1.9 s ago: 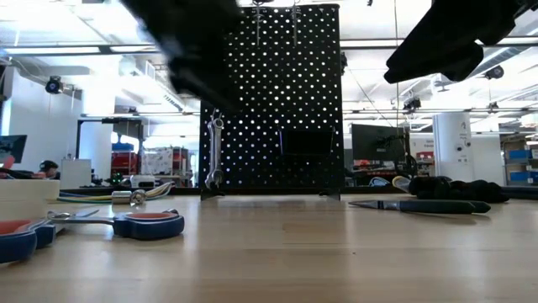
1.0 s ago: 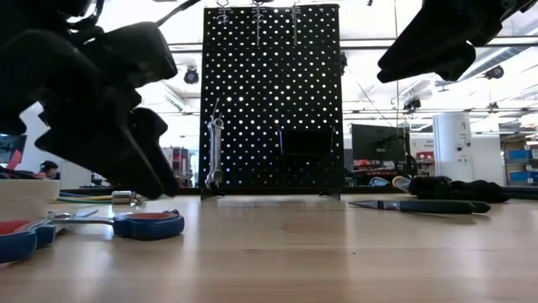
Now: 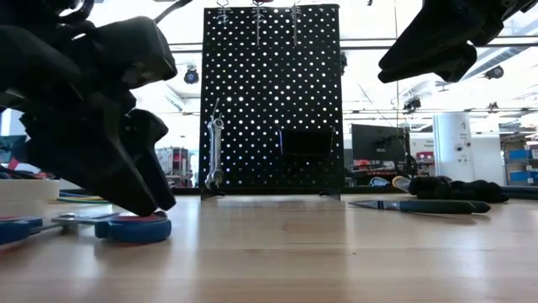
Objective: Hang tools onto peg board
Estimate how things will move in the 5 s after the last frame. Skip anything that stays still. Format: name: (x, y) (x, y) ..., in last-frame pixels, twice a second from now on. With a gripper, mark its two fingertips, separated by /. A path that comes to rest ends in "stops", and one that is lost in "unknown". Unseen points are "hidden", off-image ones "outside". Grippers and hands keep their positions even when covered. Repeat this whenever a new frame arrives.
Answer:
silver metal socket: (157, 217) (161, 218) (161, 219) (161, 219) (161, 219) (174, 214) (193, 207) hidden hidden hidden hidden
robot's left gripper: (168, 208)/(151, 213) (165, 204)/(148, 211) (171, 193)/(154, 201) (166, 206)/(142, 217) (168, 215)/(145, 227) (175, 218)/(166, 222) (240, 175)/(239, 177) (306, 100)/(309, 99) (292, 106)/(298, 105) (289, 111)/(302, 108) (282, 116)/(291, 111)
robot's right gripper: (382, 68)/(382, 78) (382, 69)/(382, 78) (383, 69)/(382, 78) (383, 69)/(382, 78) (383, 69)/(382, 78) (383, 69)/(382, 78) (383, 69)/(382, 78) (394, 67)/(392, 75) (395, 74)/(393, 82) (396, 84)/(396, 94) (438, 155)/(441, 162)

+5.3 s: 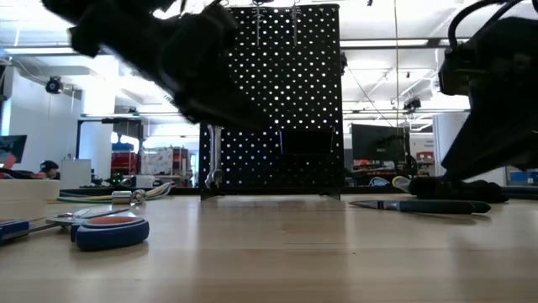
needle-nose pliers: (422, 206) (422, 206) (422, 206) (422, 206) (422, 206) (420, 206) (417, 207) (395, 150) (376, 100) (365, 78) (360, 75)
robot's left gripper: (259, 129)/(265, 122) (241, 168)/(248, 165) (241, 186)/(248, 188) (245, 183)/(250, 185) (244, 185)/(248, 186) (242, 187)/(246, 187) (246, 183)/(251, 184) (286, 111)/(291, 107) (306, 85)/(308, 82) (311, 92)/(313, 99) (310, 97)/(311, 98)
robot's right gripper: (446, 167)/(448, 179) (427, 170)/(432, 175) (440, 176)/(441, 175) (446, 195)/(449, 194) (434, 196)/(437, 196) (438, 208)/(441, 207) (442, 210)/(442, 210) (402, 133)/(402, 133) (377, 76)/(377, 76) (375, 70)/(374, 69) (376, 71)/(376, 71)

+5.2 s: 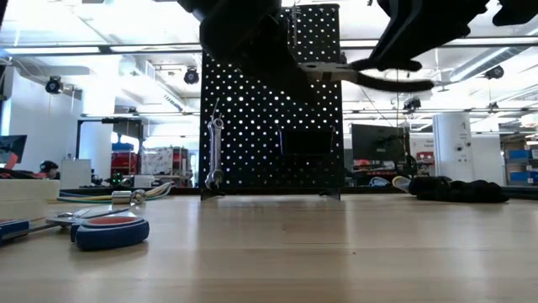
needle-nose pliers: (358, 74) (335, 52) (317, 24) (322, 3) (326, 2) (329, 3) (330, 4) hidden hidden (327, 7) (328, 13)
robot's left gripper: (310, 95)/(311, 96) (321, 109)/(321, 109) (305, 58)/(305, 58) (323, 26)/(323, 26) (324, 34)/(325, 34) (325, 35)/(325, 34) (321, 84)/(325, 78) (321, 87)/(325, 81) (317, 100)/(322, 94) stops
robot's right gripper: (377, 67)/(371, 66) (408, 3)/(395, 23) (404, 1)/(400, 37) outside/(337, 23) outside outside outside outside outside outside outside

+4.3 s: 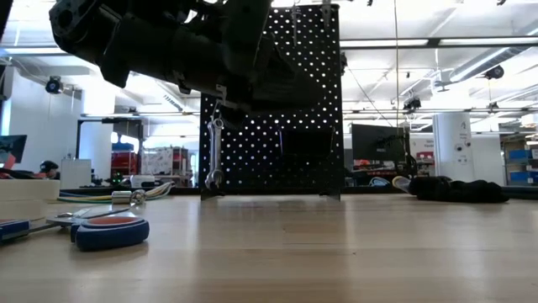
needle-nose pliers: (326, 4) (328, 11) stops
blue and red scissors: (69, 229) (69, 229) (69, 229) (69, 229) (69, 229) (70, 229) (72, 230) (60, 230) (103, 115) hidden hidden
masking tape rolls: (17, 201) (17, 201) (17, 201) (17, 201) (17, 201) (17, 201) (17, 201) (9, 200) (5, 199) stops
robot's left gripper: (317, 101)/(322, 95) (317, 101)/(322, 95) (315, 99)/(321, 93) (242, 96)/(241, 88) (57, 102)/(30, 86) outside outside outside (47, 128)/(43, 128) outside outside
robot's right gripper: outside outside outside outside outside (368, 7)/(362, 20) (372, 35)/(364, 50) (371, 34)/(365, 46) (371, 34)/(368, 42) outside outside

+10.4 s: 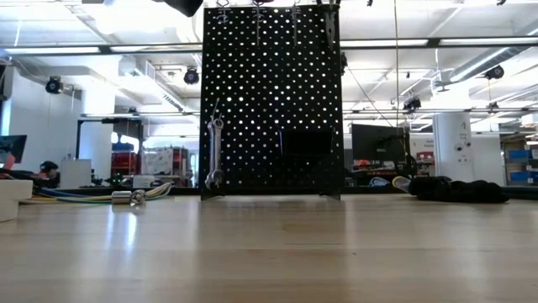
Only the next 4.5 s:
blue and red scissors: (332, 3) (332, 3) (335, 7) (332, 13) stops
robot's left gripper: outside outside outside outside outside outside (214, 67)/(212, 49) (159, 149)/(167, 146) (128, 176)/(135, 179) (113, 196)/(116, 202)
robot's right gripper: outside outside outside outside outside outside outside/(365, 5) (348, 34)/(343, 47) (329, 43)/(323, 58) (330, 45)/(325, 60)

